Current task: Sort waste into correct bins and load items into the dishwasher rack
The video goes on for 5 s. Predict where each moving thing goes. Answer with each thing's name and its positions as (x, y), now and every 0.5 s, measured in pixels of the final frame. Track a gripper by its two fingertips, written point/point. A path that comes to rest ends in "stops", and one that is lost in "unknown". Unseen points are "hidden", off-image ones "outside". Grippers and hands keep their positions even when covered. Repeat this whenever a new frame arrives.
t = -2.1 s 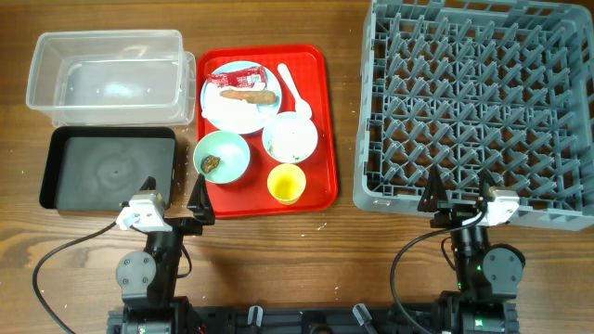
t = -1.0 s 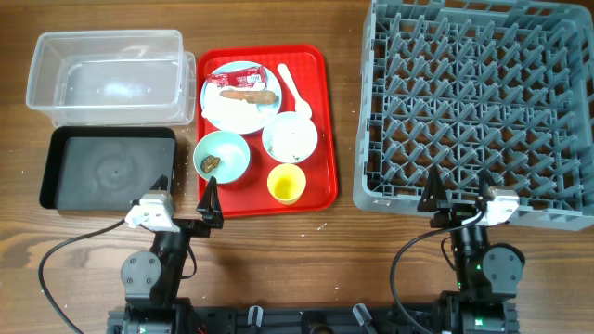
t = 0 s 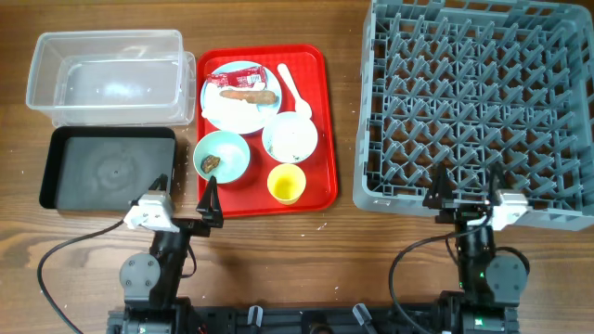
red wrapper: (236, 78) (236, 78) (236, 78) (236, 78) (245, 81) (253, 84) (255, 85) hidden hidden hidden hidden
robot's left gripper: (166, 175)/(212, 177) (157, 119)/(210, 125) (202, 50)/(249, 50) (227, 94)/(251, 77) (246, 99)/(259, 90) (246, 89)/(251, 86) (238, 91)/(250, 84) (265, 127)/(279, 123) (264, 116)/(281, 110) (256, 115)/(273, 109) (253, 116)/(269, 111)
robot's right gripper: (441, 163)/(491, 165) (451, 126)/(511, 119) (432, 82)/(482, 84) (425, 91)/(470, 100) stops

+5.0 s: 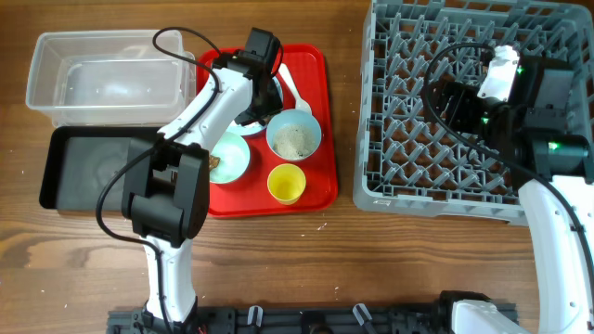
small crumpled white tissue: hidden hidden (245, 107) (244, 106) (242, 106) (239, 106) hidden hidden hidden hidden (131, 86)
large white napkin: hidden hidden (234, 111) (233, 111) (231, 110) (229, 109) (223, 102) (223, 102) (223, 104) stops
robot's left gripper: (253, 116)/(269, 111) (256, 118)/(270, 112) (249, 88)/(254, 86) (245, 100)/(255, 95) (241, 108)/(262, 98) (247, 106)/(249, 105) (193, 53)/(193, 53) (149, 74)/(184, 52) (230, 105)/(259, 97) (244, 106)/(249, 105) (232, 89)/(254, 84)

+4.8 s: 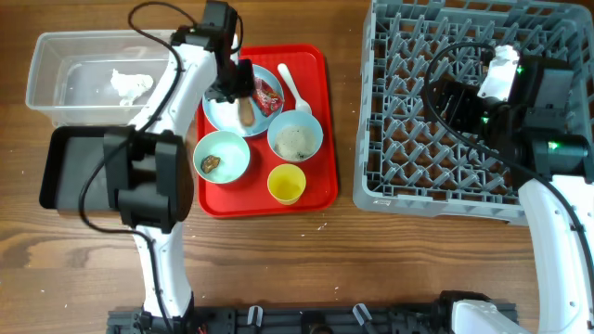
carrot: (244, 104) (244, 104) (248, 105) (248, 105) (248, 106) (239, 109) (193, 125) (148, 141) (129, 164) hidden hidden
large white napkin: (225, 107) (225, 107) (227, 109) (197, 97) (167, 84) (143, 73) stops
robot's left gripper: (238, 98)/(250, 95) (220, 89)/(240, 83) (229, 100)/(231, 99) (149, 25)/(156, 20) (225, 83)/(263, 78) (239, 101)/(262, 99) (245, 107)/(249, 107) (143, 98)/(148, 95) (130, 172)/(131, 166) (119, 70)/(150, 37) (232, 87)/(270, 86)

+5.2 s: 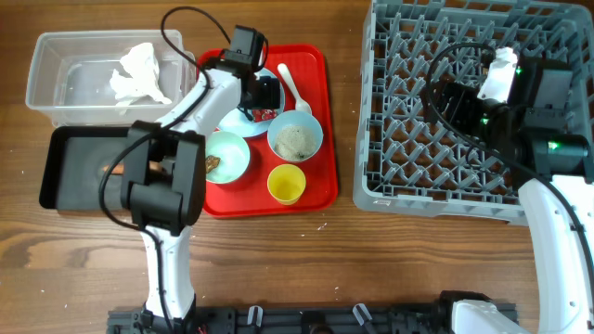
red wrapper: (258, 95) (257, 96) (137, 39) (138, 81) (138, 89) stops
green bowl: (222, 157) (222, 157) (222, 157) (222, 157) (224, 157) (227, 158) (231, 158) (210, 146) (157, 128) (121, 122) (153, 124)
brown food scrap: (211, 164) (211, 164) (211, 164) (211, 164) (212, 164) (216, 165) (222, 164) (203, 153) (155, 141) (124, 149) (117, 160)
robot's left gripper: (241, 99)/(275, 99) (260, 95)/(260, 95) (123, 26)/(129, 21) (147, 65)/(187, 47) (222, 160)/(249, 158) (232, 156)/(256, 156) (256, 165)/(261, 166) (238, 130)/(238, 130) (154, 125)/(154, 125) (107, 116)/(107, 116) (139, 110)/(139, 110)

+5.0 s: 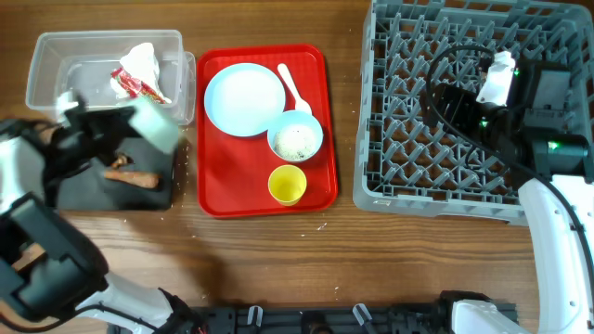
green bowl: (153, 124) (212, 158) (224, 165) stops
light blue bowl: (295, 136) (295, 136) (295, 136) (295, 136) hidden hidden (276, 111) (159, 132) (113, 155) (95, 152) (72, 139)
white rice: (295, 142) (295, 142) (295, 142) hidden hidden hidden (272, 121) (155, 135) (106, 164) (90, 183) (86, 181)
robot's left gripper: (139, 110)/(139, 110) (241, 160)/(243, 159) (256, 103)/(288, 107) (319, 137)/(336, 153) (316, 145)/(322, 149) (316, 147)/(316, 147) (298, 110)/(298, 110) (178, 109)/(178, 109) (111, 135)/(111, 135) (87, 135)/(87, 135) (43, 131)/(43, 131)

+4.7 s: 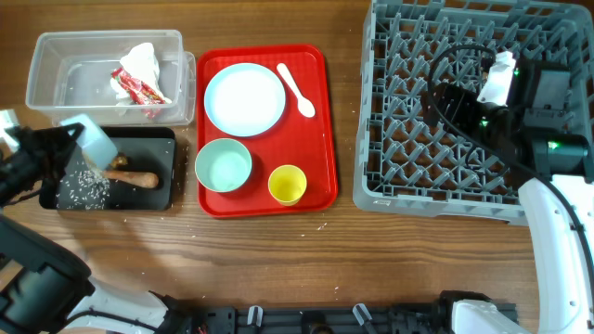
light blue bowl: (90, 140) (60, 139) (58, 141) (88, 127) (196, 113) hidden (283, 142) stops
yellow cup: (287, 184) (287, 184) (287, 184) (287, 184) (287, 184) (287, 184) (287, 185) (289, 186) (293, 186) (312, 137) (318, 120)
robot's left gripper: (81, 126)/(81, 126) (38, 130)/(38, 130) (36, 129)/(36, 129) (57, 128)/(56, 128) (218, 72)/(218, 72) (306, 135)/(306, 135) (295, 142)/(309, 148) (272, 160)/(299, 170) (273, 185)/(288, 186) (295, 141)/(295, 141) (303, 90)/(303, 90)
robot's right gripper: (423, 98)/(466, 111) (423, 98)/(466, 112) (423, 98)/(466, 112) (424, 97)/(466, 112) (424, 97)/(466, 112) (424, 97)/(466, 113) (424, 97)/(466, 112) (424, 97)/(466, 112) (424, 97)/(466, 113) (410, 94)/(448, 104) (363, 102)/(364, 70)

